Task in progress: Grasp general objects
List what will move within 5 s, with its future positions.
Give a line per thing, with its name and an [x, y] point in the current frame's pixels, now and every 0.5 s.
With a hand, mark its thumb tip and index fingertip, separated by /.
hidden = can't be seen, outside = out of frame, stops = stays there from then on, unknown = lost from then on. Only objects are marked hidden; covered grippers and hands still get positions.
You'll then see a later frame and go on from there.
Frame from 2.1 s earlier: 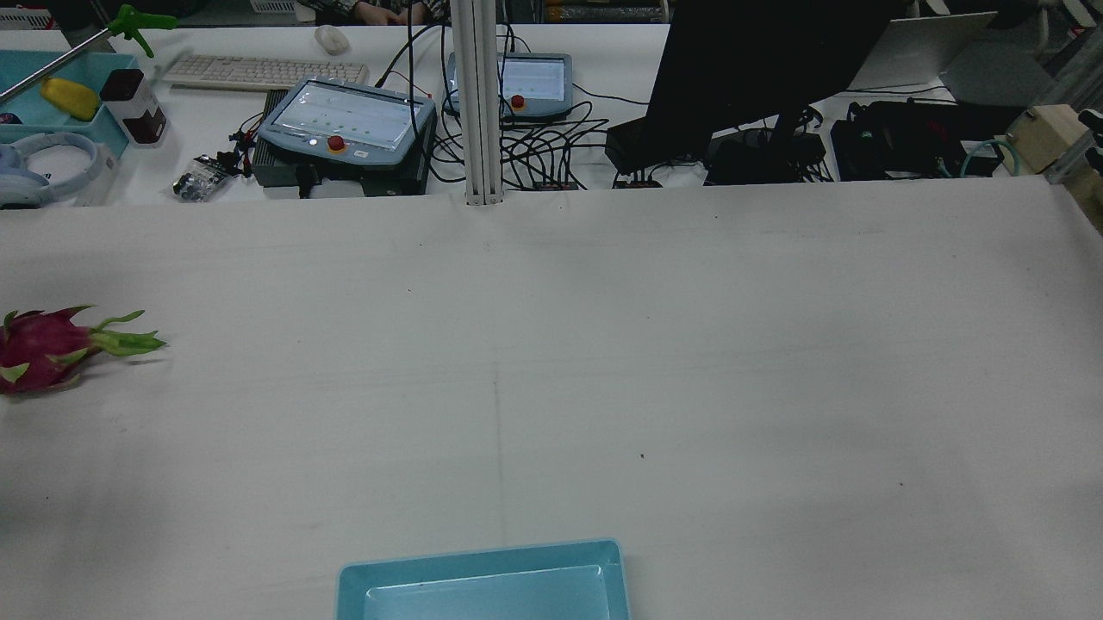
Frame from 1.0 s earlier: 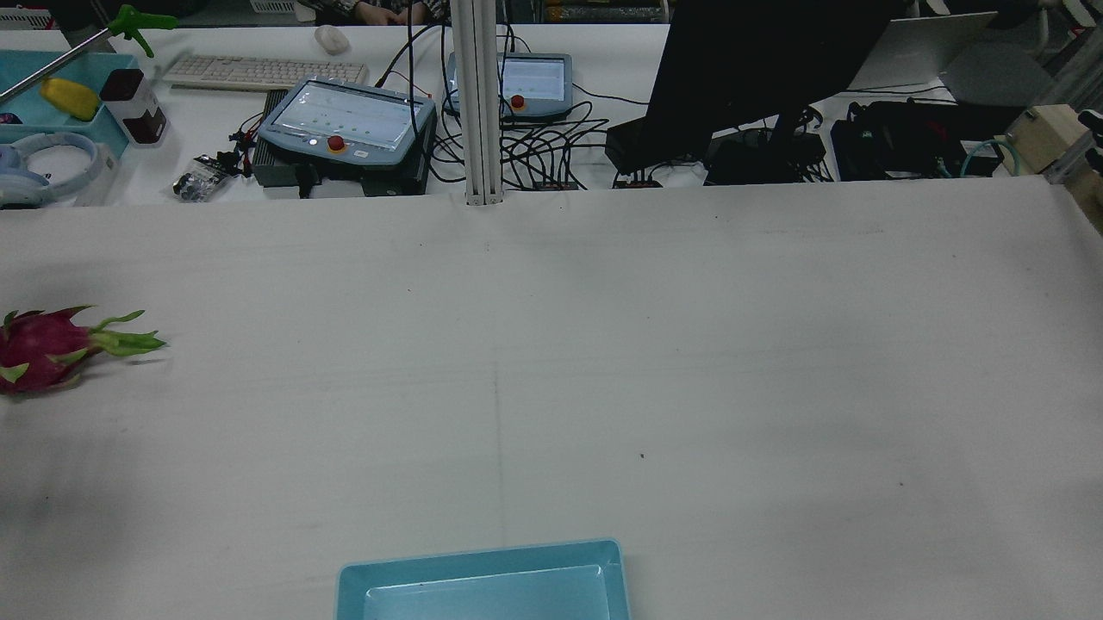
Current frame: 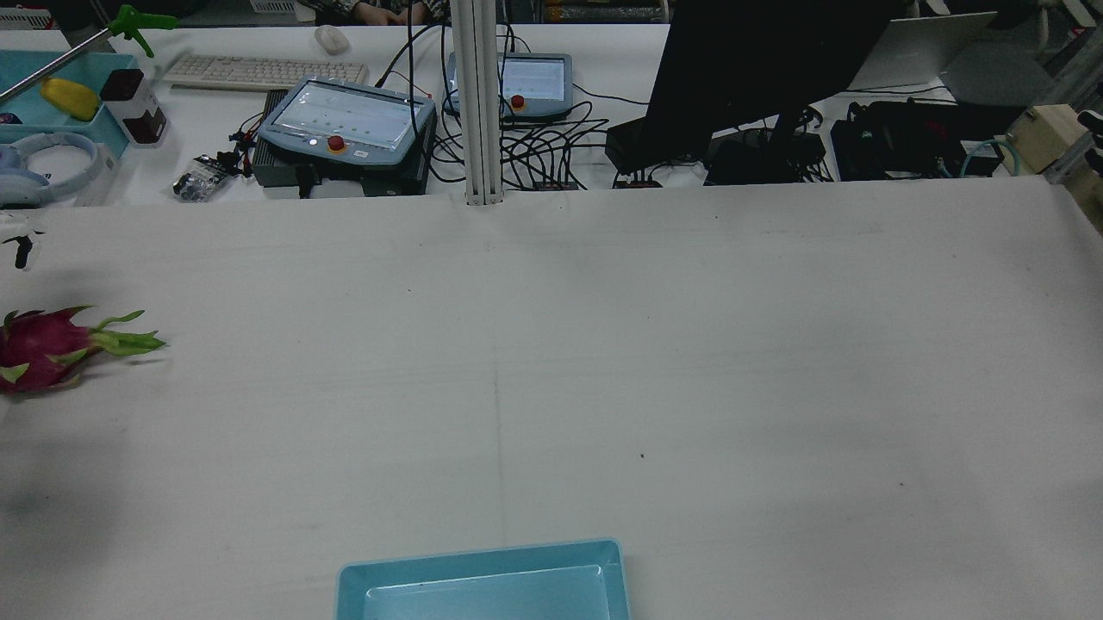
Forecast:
five-fingered robot hand: [0, 334]/[21, 265] [0, 344]/[22, 272] [0, 355]/[23, 279] [0, 368]/[25, 288] [0, 381]/[28, 297] [6, 393]/[36, 307] [23, 402]/[55, 317] [40, 412]/[75, 327] [42, 417]/[82, 332] [21, 410]/[65, 322] [11, 397]/[56, 307]

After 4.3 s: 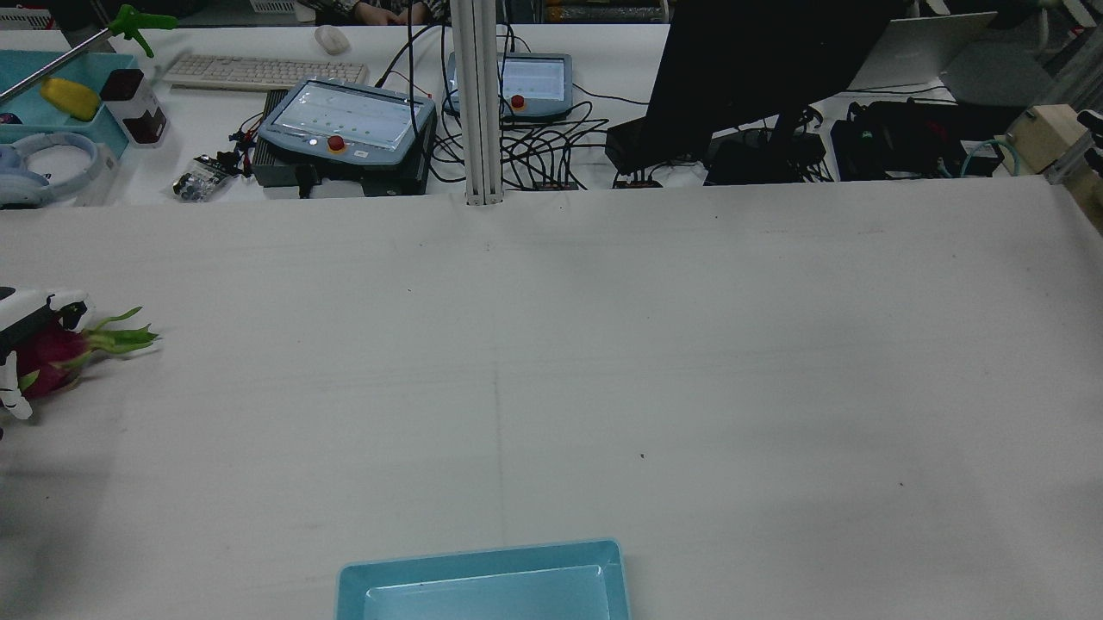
pink dragon fruit: [52, 355] [38, 343] [25, 332] [46, 322] [129, 323] [233, 354] [370, 441] [458, 523] [488, 586] [494, 613] hidden
five-fingered robot hand: [24, 415]/[69, 327] [15, 402]/[60, 312] [5, 390]/[50, 298] [9, 387]/[75, 280] [62, 389]/[159, 273] [150, 418]/[268, 306] [276, 503]/[411, 399] [355, 585]/[505, 480] [383, 618]/[530, 563] [411, 618]/[539, 605] [414, 618]/[539, 608]

